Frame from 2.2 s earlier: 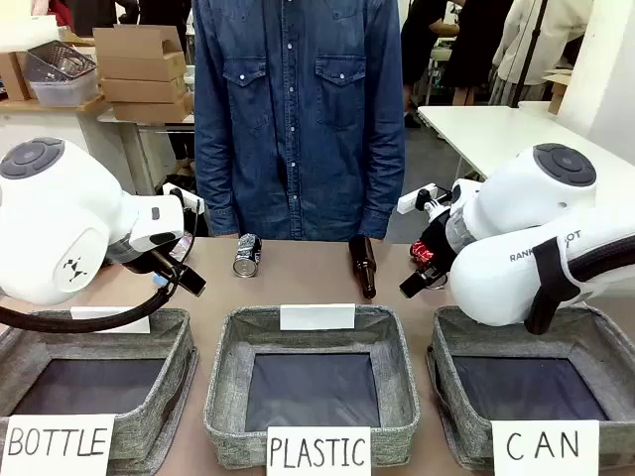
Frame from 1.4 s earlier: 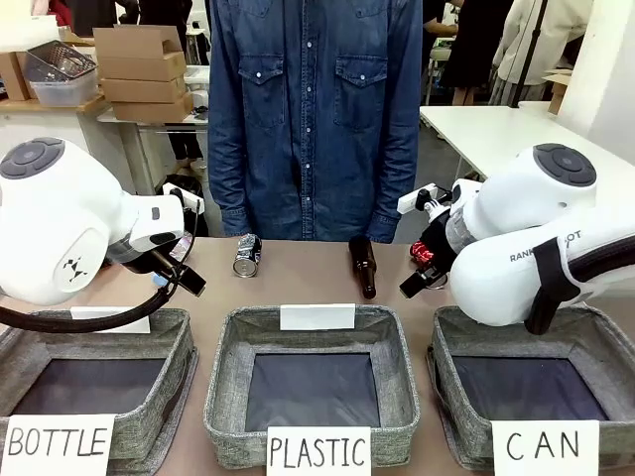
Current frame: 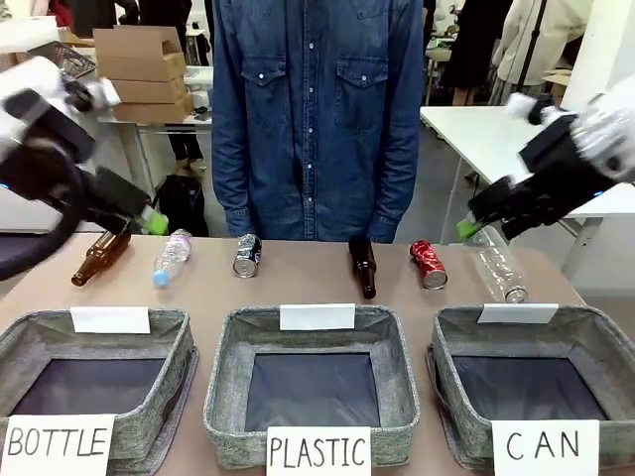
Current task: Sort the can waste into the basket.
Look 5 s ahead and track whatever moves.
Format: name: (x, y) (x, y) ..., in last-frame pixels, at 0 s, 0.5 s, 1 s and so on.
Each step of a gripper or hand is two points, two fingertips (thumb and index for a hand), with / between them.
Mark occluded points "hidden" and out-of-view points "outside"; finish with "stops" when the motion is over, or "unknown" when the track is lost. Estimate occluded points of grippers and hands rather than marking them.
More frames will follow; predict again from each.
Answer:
small plastic bottle with blue cap: (173, 258) (173, 258) (173, 258) (173, 258) (173, 258) (176, 251) (219, 200) (283, 125) (283, 201) (276, 376) (276, 387)
hand on the left: outside outside outside (257, 236)/(246, 241) (220, 236)/(202, 245) (197, 240)/(174, 248) (228, 193)/(225, 209) (270, 113)/(304, 138) (276, 187)/(307, 200) (296, 336)/(299, 357) (312, 267)/(307, 290)
robot's left gripper: (158, 229)/(123, 227) (79, 140)/(88, 191) (103, 170)/(93, 214) (90, 151)/(91, 203) (150, 170)/(130, 214) (157, 150)/(132, 192) (7, 144)/outside (122, 167)/(101, 214) (25, 137)/(12, 193) (35, 159)/(21, 217) (83, 155)/(65, 206)
robot's right gripper: (505, 233)/(464, 228) (575, 196)/(574, 135) (587, 156)/(610, 85) (594, 163)/(616, 90) stops

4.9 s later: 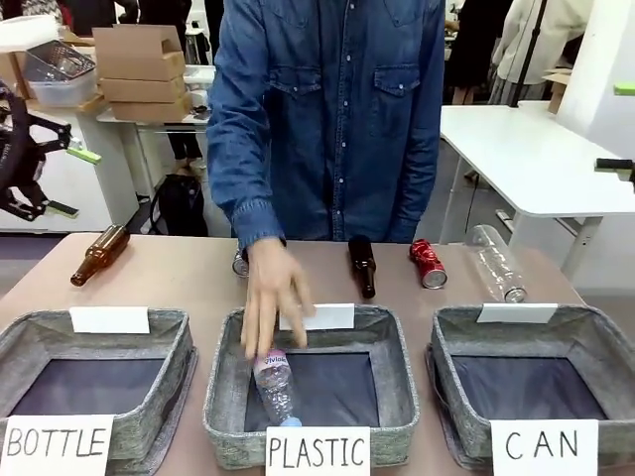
black soda can: (247, 255) (247, 255) (247, 255) (247, 255) (247, 255) (246, 256) (242, 250) (221, 232) (141, 205) (65, 210) (35, 227)
large clear plastic bottle: (497, 264) (497, 264) (497, 264) (497, 264) (497, 264) (497, 264) (498, 264) (480, 243) (382, 149) (329, 121) (318, 240)
hand on the right: outside outside outside outside outside outside (412, 224)/(429, 230) (455, 232)/(487, 240) (394, 134)/(361, 178) (355, 121)/(318, 157) (328, 207)/(334, 267)
robot's left gripper: (94, 161)/(76, 211) (26, 144)/(13, 202) (185, 177)/(152, 211) (247, 223)/(212, 239) (264, 249)/(228, 255) (252, 265)/(246, 265) (251, 262)/(250, 262) (244, 240)/(229, 240) (152, 211)/(136, 210) (68, 239)/(72, 229) (45, 246)/(56, 236)

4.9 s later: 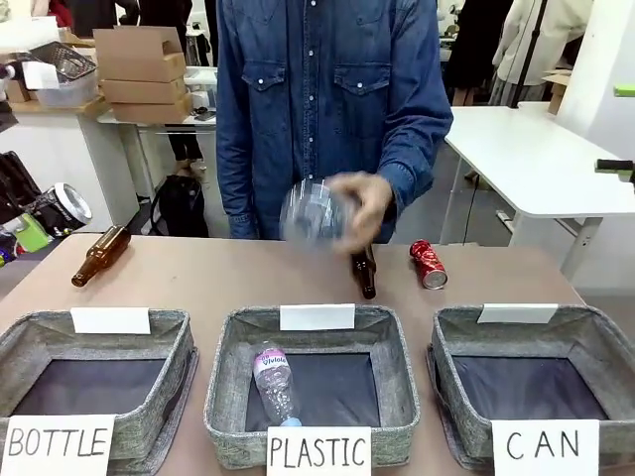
small plastic bottle with blue cap: (276, 386) (262, 382) stops
black soda can: (35, 227) hidden hidden (266, 196) (415, 212) (486, 280) (510, 320) (519, 368) (530, 383) stops
large clear plastic bottle: (317, 215) (319, 338) (321, 385) stops
brown glass bottle: (102, 254) (102, 254) (102, 254) (102, 254) (102, 254) (102, 254) (102, 254) (102, 254) (102, 254) (179, 192) (275, 116)
hand on the left: outside outside outside outside outside outside outside (262, 238)/(251, 245) (153, 239)/(122, 238) (186, 183)/(182, 184) (261, 114)/(297, 119)
hand on the right: (328, 183)/(335, 249) (328, 300)/(330, 338) (319, 321)/(327, 348) (344, 227)/(351, 242) outside outside outside outside outside outside outside
robot's left gripper: (39, 245)/(50, 235) (21, 252)/(47, 238) outside (226, 218)/(233, 205) (446, 223)/(443, 214) (522, 329)/(516, 316) (521, 336)/(516, 323) (533, 342)/(522, 318) (517, 329)/(503, 300) (399, 276)/(384, 264) (197, 175)/(181, 193)
robot's right gripper: (597, 163)/(617, 90) (596, 163)/(617, 90) (597, 163)/(617, 90) outside outside outside outside outside outside outside outside

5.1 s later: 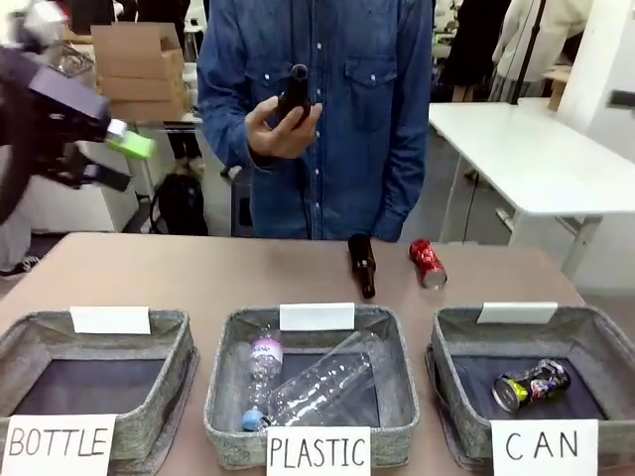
brown glass bottle: (294, 100) (301, 87) (203, 198) (96, 356) (78, 380) (65, 383) (73, 381) (78, 379) stops
dark brown glass bottle: (363, 265) (363, 265) (363, 265) (363, 265) (363, 265) (363, 265) (363, 265) (363, 265) (363, 265) (363, 265) (359, 251)
hand on the left: (276, 100)/(319, 106) (283, 91)/(328, 87) (201, 192)/(214, 208) (121, 335)/(78, 364) (174, 293)/(141, 313) (252, 204)/(251, 216) outside outside outside outside outside
hand on the right: outside outside outside (375, 243)/(381, 251) (374, 241)/(380, 249) outside outside outside (352, 232)/(361, 240) (354, 235)/(360, 249) (342, 247)/(366, 262)
robot's left gripper: (155, 157)/(139, 185) outside/(7, 165) (35, 109)/(39, 166) outside outside (51, 146)/(45, 199) (137, 171)/(134, 218) stops
robot's right gripper: (612, 98)/outside (563, 117)/(585, 32) (569, 111)/(596, 22) (569, 111)/(596, 22) (569, 111)/(596, 22) (568, 111)/(596, 22) (568, 111)/(596, 22) (566, 120)/(586, 35) (560, 185)/(515, 155) (588, 172)/(533, 155) (612, 170)/(568, 144)

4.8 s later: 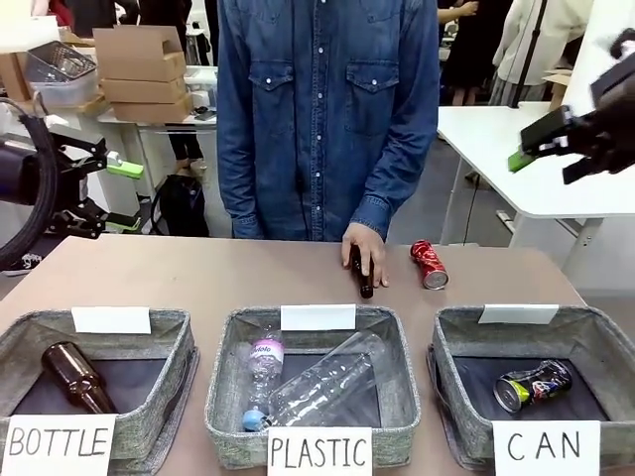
brown glass bottle: (78, 379) (78, 379) (78, 379) (78, 379) (78, 379) (78, 379) (71, 382) (61, 387) stops
dark brown glass bottle: (362, 266) (354, 230) (329, 93) (328, 82) (298, 119) (168, 285) (131, 361) (110, 375) stops
hand on the left: outside outside outside (300, 168)/(303, 188) (294, 109)/(301, 141) (185, 287)/(145, 303) (153, 356)/(110, 378) (237, 232)/(227, 247) outside outside outside
hand on the right: (345, 265)/(365, 275) (337, 220)/(368, 243) (340, 80)/(304, 94) (343, 71)/(305, 91) (346, 94)/(327, 136) (375, 216)/(377, 229) (377, 239)/(382, 245) (377, 241)/(383, 247) (368, 243)/(375, 250) stops
robot's left gripper: (139, 174)/(136, 221) (139, 174)/(136, 220) (140, 174)/(137, 221) (139, 174)/(136, 221) (139, 174)/(136, 221) (31, 169)/(27, 217) outside outside outside outside outside
robot's right gripper: (565, 176)/(516, 161) outside (566, 213)/(526, 187) (577, 205)/(538, 179) (594, 206)/(554, 182) (516, 232)/(476, 220) (475, 242)/(439, 240) (469, 250)/(433, 248) (446, 260)/(413, 260) (438, 267)/(418, 269) (431, 268)/(423, 269)

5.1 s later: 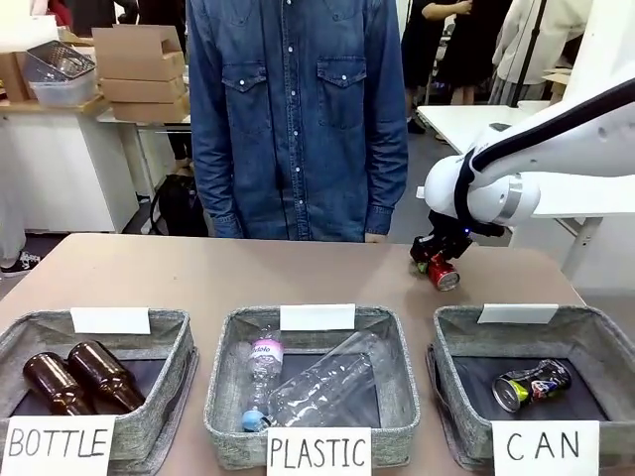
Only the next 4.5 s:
red soda can: (437, 267) (448, 248) (460, 230) (528, 264) (536, 290) (528, 302) (520, 350) (519, 361) stops
robot's right gripper: (427, 270)/(427, 270) (427, 268)/(427, 268) (444, 244)/(444, 244) (501, 295)/(501, 295) (511, 318)/(509, 324) (512, 311)/(508, 324) (514, 305)/(508, 322) (499, 296)/(486, 302) (479, 233)/(461, 190) (473, 241)/(452, 202)

